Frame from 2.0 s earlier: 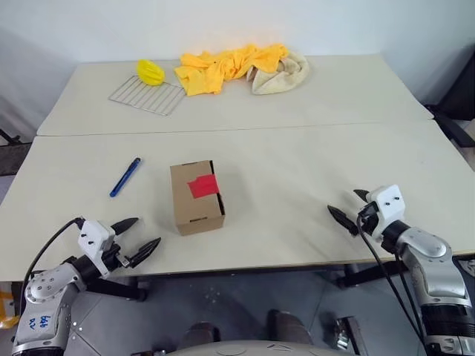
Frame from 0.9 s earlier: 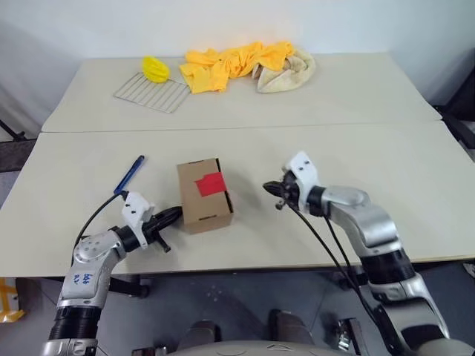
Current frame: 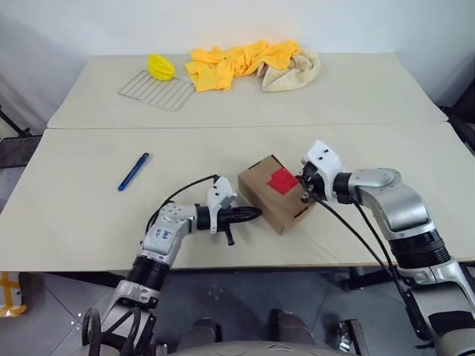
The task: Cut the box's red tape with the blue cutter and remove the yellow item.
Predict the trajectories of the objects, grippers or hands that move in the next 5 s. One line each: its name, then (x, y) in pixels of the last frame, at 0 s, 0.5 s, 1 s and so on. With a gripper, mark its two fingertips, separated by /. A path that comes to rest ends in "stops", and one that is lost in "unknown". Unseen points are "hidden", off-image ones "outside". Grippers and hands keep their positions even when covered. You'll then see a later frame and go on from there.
cardboard box with red tape: (277, 194) (296, 190) (300, 192) (300, 192) (303, 194) (299, 198) stops
left gripper: (261, 211)/(261, 214) (284, 210)/(284, 213) (258, 206)/(258, 209) (261, 185)/(261, 189) (266, 176)/(267, 181) (262, 182)/(262, 186) (231, 166)/(240, 173) (199, 150)/(218, 160) (155, 137)/(183, 148) (138, 155)/(161, 163) (127, 167)/(145, 173)
right gripper: (295, 177)/(296, 179) (315, 172)/(316, 175) (366, 146)/(367, 150) (344, 193)/(344, 196) (330, 221)/(329, 224) (327, 222)/(327, 225) (337, 203)/(329, 213) (347, 183)/(330, 201) (343, 164)/(319, 188) (332, 159)/(312, 183) (327, 156)/(309, 181)

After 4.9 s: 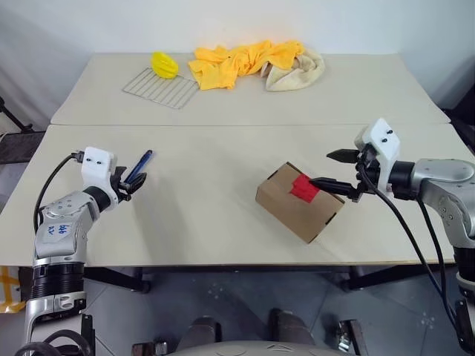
blue cutter: (137, 169) (138, 169) (138, 170) (136, 171) (135, 171) (165, 195) (200, 225) (215, 232) (217, 235) stops
left gripper: (127, 166)/(146, 173) (126, 170)/(138, 174) (134, 171)/(139, 174) (133, 173)/(137, 176) (132, 174)/(135, 177) (158, 197)/(162, 202) (191, 224)/(193, 230) (206, 229)/(207, 236) (209, 232)/(209, 240) stops
right gripper: (327, 156)/(309, 181) (330, 156)/(312, 181) (334, 158)/(315, 183) (334, 155)/(315, 181) (334, 154)/(315, 180) (332, 154)/(312, 179) (318, 162)/(301, 190) (268, 193)/(262, 227) (241, 222)/(240, 233) (236, 230)/(236, 235) (221, 236)/(221, 241)

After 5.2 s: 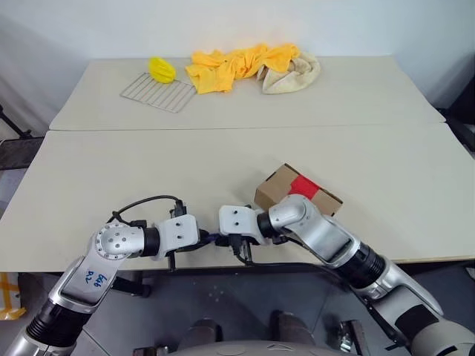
cardboard box with red tape: (298, 202) (297, 203) (296, 203) (295, 203) (295, 203) (293, 203) stops
blue cutter: (215, 237) (215, 237) (215, 237) (215, 237) (213, 223) (205, 171) (223, 161) (226, 160) (227, 158) (243, 146) (308, 135)
left gripper: (209, 234)/(210, 241) (209, 234)/(210, 241) (209, 234)/(210, 241) (209, 234)/(210, 241) (205, 222)/(207, 228) (194, 172)/(197, 179) (210, 162)/(213, 169) (214, 161)/(217, 168) (209, 159)/(216, 169) (190, 152)/(208, 176) (207, 158)/(222, 177)
right gripper: (215, 239)/(215, 243) (220, 233)/(220, 237) (216, 234)/(216, 238) (215, 232)/(215, 236) (235, 206)/(232, 213) (250, 152)/(237, 171) (224, 155)/(221, 159) (226, 157)/(221, 164) (227, 156)/(223, 163) (247, 144)/(244, 150) (311, 133)/(307, 139)

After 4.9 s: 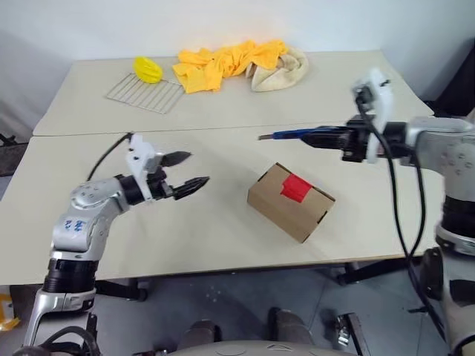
cardboard box with red tape: (290, 202) (294, 202) (300, 204) (300, 204) (300, 204) (302, 205) stops
blue cutter: (301, 134) (337, 137) (336, 150) (329, 166) (327, 173) (332, 178) (340, 182) (335, 178) (338, 181) (359, 197) (392, 156)
left gripper: (191, 154)/(210, 177) (269, 174)/(269, 177) (285, 183)/(285, 186) (288, 184)/(288, 187) (288, 185)/(288, 188) (290, 187)/(290, 190) (293, 187)/(293, 190) stops
right gripper: (304, 132)/(300, 138) (341, 136)/(338, 142) (341, 148)/(336, 154) (333, 165)/(330, 171) (332, 171)/(328, 178) (340, 178)/(337, 185) (349, 184)/(344, 192) (342, 180)/(338, 188) (347, 185)/(344, 193) (372, 200)/(368, 208) (405, 159)/(402, 168)

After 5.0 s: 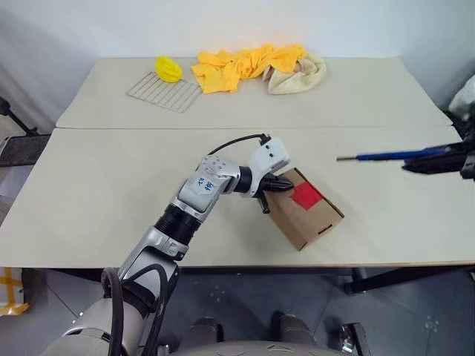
cardboard box with red tape: (302, 208) (302, 208) (297, 207) (292, 206) (295, 206) (291, 201) (288, 202) (293, 205) (297, 207) stops
blue cutter: (392, 156) (390, 181) (375, 195) (378, 199) (381, 200) hidden (381, 200) (381, 200) hidden (382, 200) hidden
left gripper: (294, 184)/(294, 187) (294, 184)/(294, 187) (288, 183)/(288, 186) (263, 169)/(263, 172) (266, 225)/(265, 228) (265, 206)/(264, 209) (262, 203)/(261, 206) (266, 208)/(265, 211) (259, 199)/(258, 202) (276, 172)/(275, 175) (289, 187)/(289, 190)
right gripper: (405, 159)/(402, 168) (398, 185)/(390, 192) (384, 204)/(378, 208) (390, 151)/(358, 169) (327, 191)/(327, 194) (316, 195)/(316, 198) (312, 202)/(312, 205) (318, 207)/(318, 210) (333, 199)/(332, 202) (342, 168)/(323, 187) (345, 185)/(322, 206)

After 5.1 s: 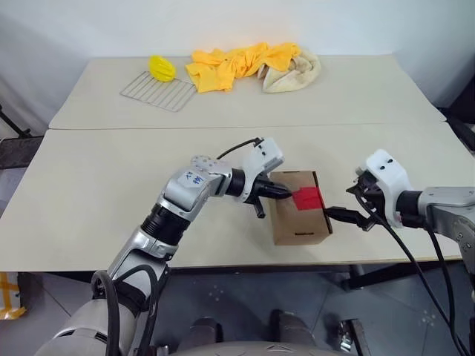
cardboard box with red tape: (300, 208) (303, 208) (306, 208) (305, 209) (305, 210) (304, 210) (303, 209) (302, 209) (306, 208) (313, 198) (312, 191)
left gripper: (292, 193)/(291, 196) (289, 195)/(289, 198) (289, 196)/(289, 199) (289, 196)/(289, 199) (289, 196)/(289, 199) (289, 196)/(288, 199) (288, 198)/(287, 201) (288, 200)/(288, 203) (290, 200)/(289, 203) (287, 194)/(286, 197) (281, 191)/(281, 194)
right gripper: (346, 191)/(323, 211) (360, 204)/(338, 225) (381, 214)/(361, 235) (375, 217)/(355, 239) (369, 221)/(350, 243) (353, 211)/(338, 227) (333, 205)/(326, 214) (319, 201)/(316, 205) (325, 202)/(322, 205) (328, 186)/(325, 189) (323, 176)/(320, 178)

